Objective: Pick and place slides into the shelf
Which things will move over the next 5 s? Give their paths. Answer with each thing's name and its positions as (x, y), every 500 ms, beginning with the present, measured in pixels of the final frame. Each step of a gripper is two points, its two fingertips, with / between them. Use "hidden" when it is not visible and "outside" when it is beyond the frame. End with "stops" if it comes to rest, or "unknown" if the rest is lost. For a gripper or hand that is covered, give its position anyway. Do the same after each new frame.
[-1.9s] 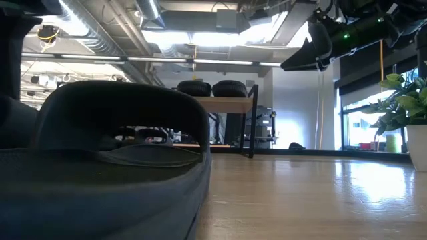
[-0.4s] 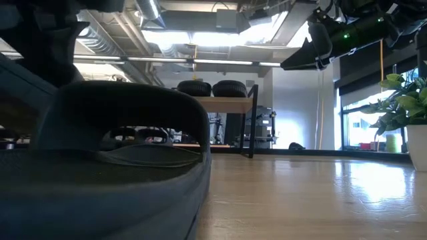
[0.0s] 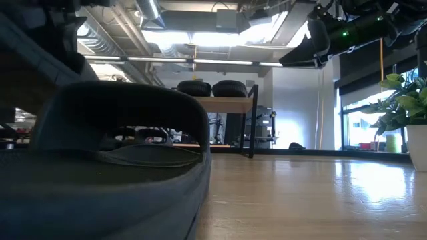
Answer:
black slide sandal: (43, 83) (88, 85) (142, 102) (152, 122) (163, 141) (168, 143) (173, 144) stops
robot's left gripper: (74, 75)/(74, 75) (120, 91)/(120, 91) (167, 100)/(167, 100) (175, 132)/(175, 132) (182, 132)/(182, 136) (183, 132)/(183, 139) (184, 120)/(185, 131) (179, 73)/(179, 72) (181, 44)/(175, 19) (184, 71)/(179, 48) (182, 109)/(181, 97)

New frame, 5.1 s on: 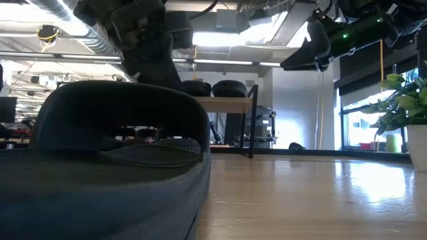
black slide sandal: (176, 145) (176, 145) (177, 145) (181, 144) (183, 144) stops
robot's left gripper: (183, 110)/(183, 98) (183, 133)/(183, 126) (178, 152)/(181, 148) (183, 152)/(188, 149) (179, 154)/(186, 153) (180, 152)/(188, 151) (183, 149)/(192, 148) (187, 147)/(196, 146) (199, 138)/(208, 133) (212, 93)/(218, 82) (191, 4)/outside

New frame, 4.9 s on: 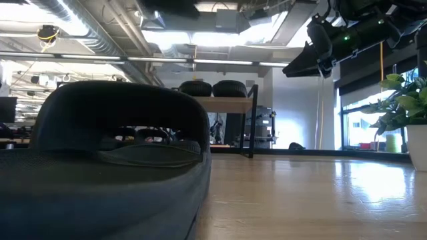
black slide sandal: (105, 161) (105, 161) (105, 161) (106, 162) (108, 163) (111, 162) (112, 147) (122, 101) (170, 93) (221, 111) (225, 124)
robot's left gripper: (199, 16)/(198, 2) outside outside (118, 61)/(78, 57) (136, 112)/(118, 127) (141, 115)/(125, 129) (146, 120)/(139, 128) (152, 120)/(152, 121) (191, 104)/(191, 104) (216, 112)/(216, 112) (212, 127)/(212, 127)
robot's right gripper: (283, 72)/(285, 75) (283, 71)/(286, 76) (288, 81)/(291, 86) (291, 86)/(294, 91) stops

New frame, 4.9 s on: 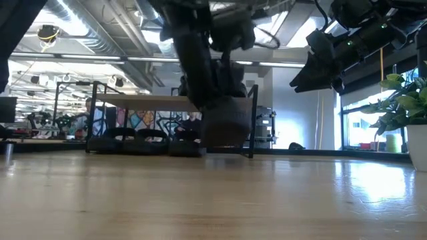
black slide sandal: (226, 121) (222, 136) (219, 141) (219, 145) stops
robot's left gripper: (216, 121)/(216, 122) (211, 128)/(212, 129) (210, 130)/(211, 132) (212, 133)/(215, 139) (213, 136)/(217, 144) (213, 134)/(219, 145) (208, 126)/(212, 137) (208, 67)/(213, 66) (188, 4)/outside (155, 13)/outside (141, 25)/outside
robot's right gripper: (291, 86)/(295, 91) (291, 86)/(294, 91) (291, 86)/(294, 91) (291, 86)/(294, 91) (291, 86)/(294, 91) (291, 86)/(294, 91) (291, 86)/(294, 91) (291, 86)/(294, 91) (286, 77)/(289, 83) (278, 26)/(276, 35) outside/(252, 2)

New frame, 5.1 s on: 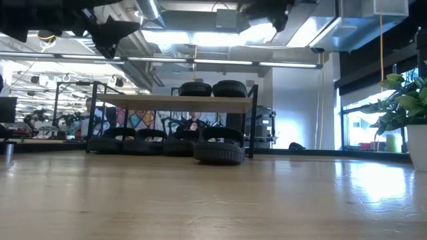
robot's left gripper: (138, 24)/outside (134, 45)/(120, 24) (131, 58)/(117, 38) (130, 60)/(116, 41) (129, 64)/(115, 45) (129, 65)/(116, 47) (129, 65)/(116, 46) (129, 65)/(116, 46) (126, 44)/(109, 20) (120, 21)/outside (122, 32)/(110, 10)
robot's right gripper: outside/(246, 8) (211, 48)/(211, 60) (216, 133)/(218, 140) (212, 146)/(216, 150) (211, 147)/(216, 149) (214, 147)/(218, 148) (215, 147)/(219, 148) (199, 130)/(203, 132) (170, 36)/(173, 45) (215, 4)/(216, 12) (262, 16)/(261, 24)

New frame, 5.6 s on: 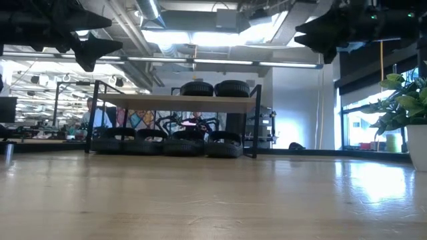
robot's left gripper: (121, 44)/(110, 24) (116, 40)/(105, 20) (111, 47)/(101, 28) (111, 63)/(106, 48) (106, 82)/(102, 72) (106, 85)/(103, 77) stops
robot's right gripper: (294, 31)/(292, 39) (315, 25)/(312, 33) (325, 34)/(323, 42) (328, 37)/(326, 45) (325, 54)/(323, 59) (324, 59)/(323, 64) stops

